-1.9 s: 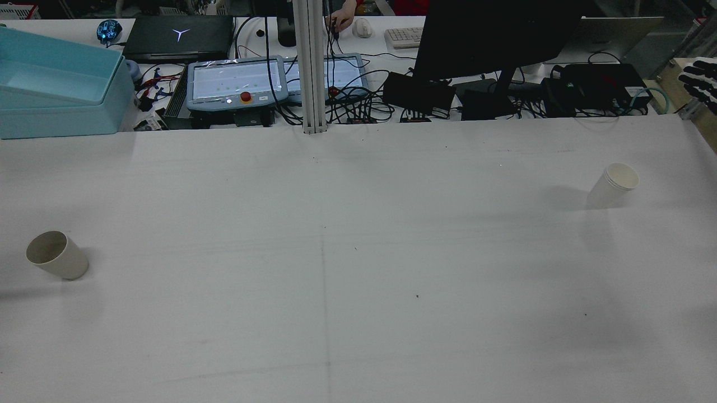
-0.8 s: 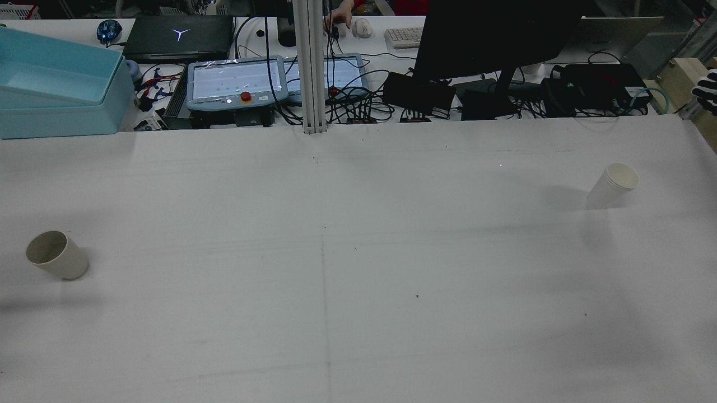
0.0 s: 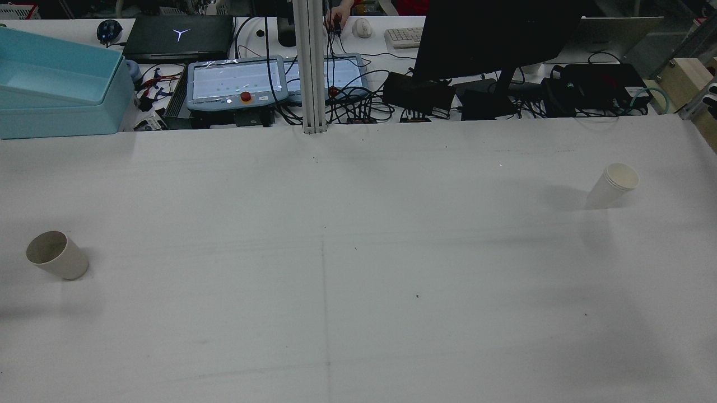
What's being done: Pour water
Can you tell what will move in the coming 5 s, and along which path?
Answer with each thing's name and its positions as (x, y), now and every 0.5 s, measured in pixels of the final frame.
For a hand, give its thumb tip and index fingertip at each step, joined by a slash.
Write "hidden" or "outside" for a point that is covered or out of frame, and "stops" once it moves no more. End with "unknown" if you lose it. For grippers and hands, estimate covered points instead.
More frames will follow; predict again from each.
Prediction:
left robot hand: outside outside outside outside (4, 289)/(2, 188) (6, 287)/(2, 189) (15, 287)/(9, 191) (29, 297)/(23, 201) (37, 302)/(30, 207) (41, 298)/(31, 207) (54, 293)/(41, 204)
right robot hand: (716, 128)/(715, 86) (716, 127)/(707, 84) (716, 128)/(707, 85) (716, 130)/(708, 88) (716, 132)/(706, 91) (716, 134)/(702, 93) (716, 134)/(703, 93) (716, 134)/(705, 92) (716, 132)/(707, 89) (716, 133)/(705, 90) (716, 135)/(702, 92)

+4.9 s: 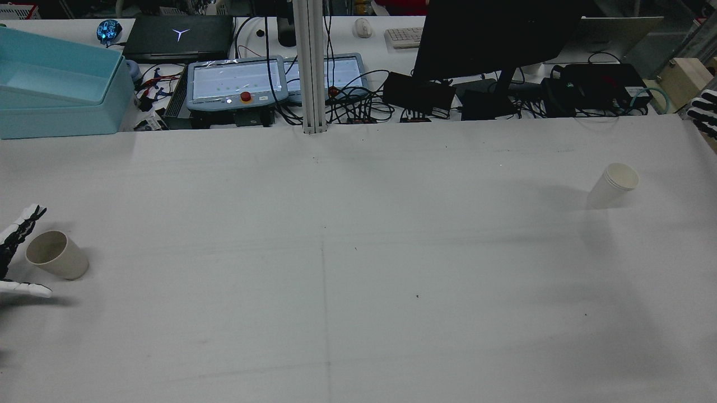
beige paper cup: (57, 255) (57, 255) (57, 255) (58, 255) (62, 255) (66, 254) (69, 253) (68, 248) (70, 242) stops
left robot hand: (52, 293)/(39, 205) (60, 291)/(47, 203) (67, 289)/(55, 201) (71, 288)/(59, 202) (78, 287)/(70, 215) (85, 286)/(81, 228) (92, 282)/(88, 237) (97, 271)/(88, 232) (100, 263)/(90, 224) (103, 259)/(92, 221) (102, 256)/(93, 220)

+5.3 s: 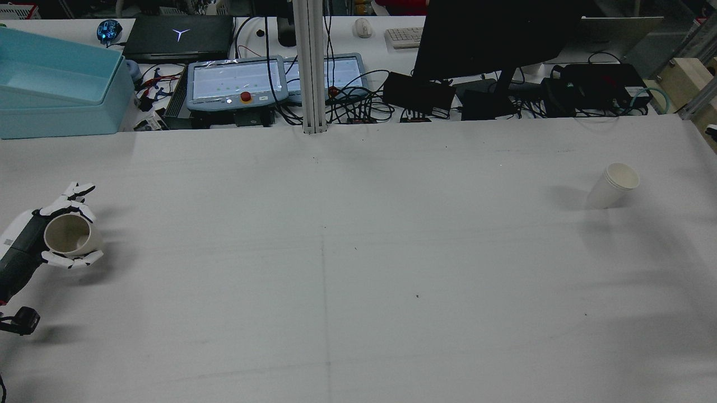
right robot hand: (716, 171)/(706, 129) (672, 177)/(664, 133) (640, 182)/(633, 137) (634, 186)/(622, 141) (631, 190)/(615, 144) (626, 197)/(613, 149) (622, 203)/(611, 155) (615, 207)/(606, 159) (604, 206)/(596, 159) (599, 204)/(589, 170) (602, 197)/(592, 181)

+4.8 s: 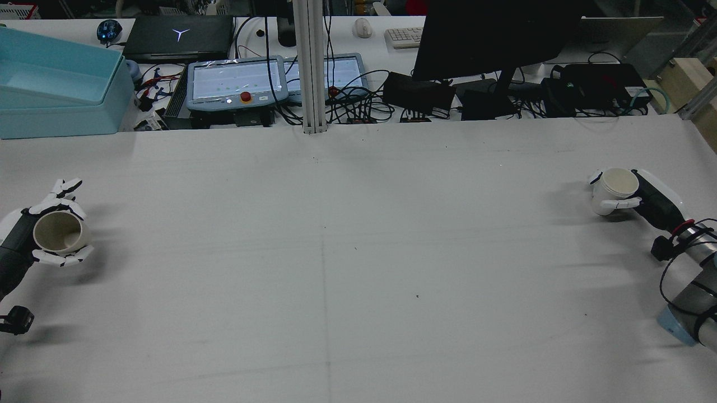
beige paper cup: (62, 233) (61, 230) (67, 223) (104, 208) (146, 197) (211, 201) (265, 208) (299, 215) (319, 220) (343, 232) (357, 243)
white paper cup: (614, 190) (614, 190) (629, 164) (629, 136) (619, 115) (562, 117) (509, 135) (474, 158) (465, 165) (449, 175) (426, 183)
left robot hand: (93, 247)/(85, 217) (91, 245)/(83, 216) (99, 237)/(92, 207) (133, 224)/(129, 193) (172, 214)/(171, 182) (229, 219)/(233, 186) (277, 228)/(283, 193) (308, 238)/(316, 199) (328, 244)/(336, 203) (349, 258)/(358, 214) (364, 270)/(371, 224)
right robot hand: (602, 204)/(589, 182) (603, 190)/(596, 179) (615, 166)/(609, 147) (612, 139)/(608, 119) (598, 117)/(596, 96) (540, 123)/(539, 96) (485, 146)/(486, 111) (448, 177)/(452, 133) (440, 190)/(443, 141) (424, 197)/(429, 150) (402, 205)/(411, 160)

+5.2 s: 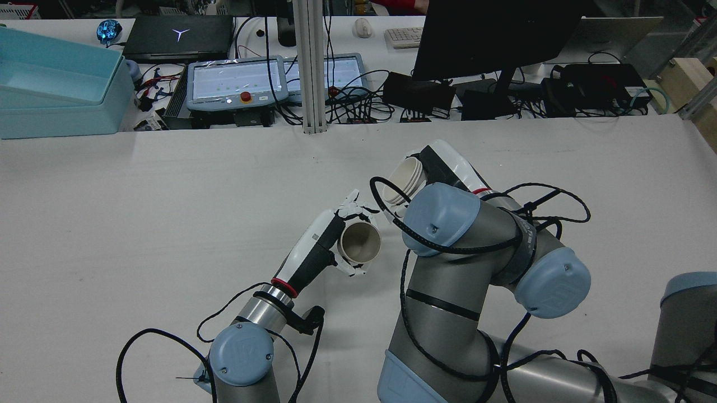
beige paper cup: (360, 244) (353, 232) (317, 215) (282, 198) (246, 181) (215, 164) (159, 177) (110, 203) (67, 226) (55, 232) (64, 229)
white paper cup: (416, 185) (436, 198) (485, 192) (535, 187) (584, 182) (606, 165) (645, 139) (662, 154) (677, 167) stops
left robot hand: (366, 271)/(373, 225) (359, 259)/(369, 214) (326, 242)/(336, 199) (292, 225)/(303, 184) (259, 208)/(270, 169) (230, 191)/(239, 153) (179, 199)/(184, 166) (132, 222)/(136, 193) (91, 243)/(92, 216) (80, 249)/(80, 221) (77, 241)/(85, 206)
right robot hand: (392, 209)/(402, 163) (412, 221)/(426, 179) (458, 207)/(471, 168) (504, 193)/(516, 158) (550, 180)/(561, 147) (579, 167)/(579, 140) (622, 146)/(618, 123) (638, 161)/(636, 141) (652, 174)/(651, 155) stops

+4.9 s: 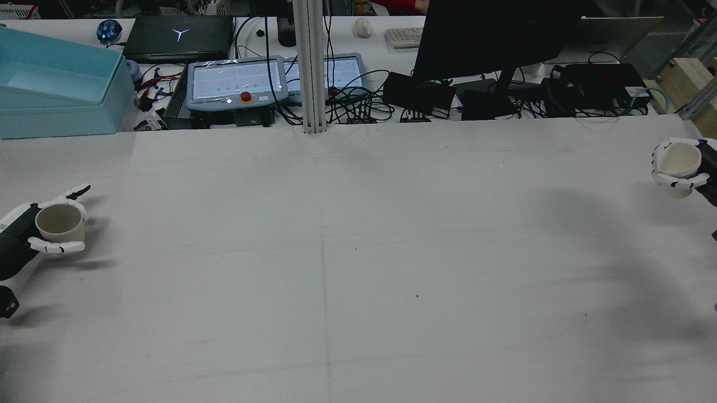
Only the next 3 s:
white paper cup: (680, 168) (680, 168) (680, 165) (660, 146) (638, 136) (614, 164) (600, 195)
left robot hand: (84, 246)/(86, 218) (57, 226)/(81, 171) (40, 206)/(64, 146) outside outside outside outside
right robot hand: (654, 175)/(653, 156) (654, 175)/(653, 157) (655, 172)/(654, 154) (636, 157)/(638, 134) (617, 148)/(619, 123) (606, 172)/(599, 142) (630, 195)/(609, 142)

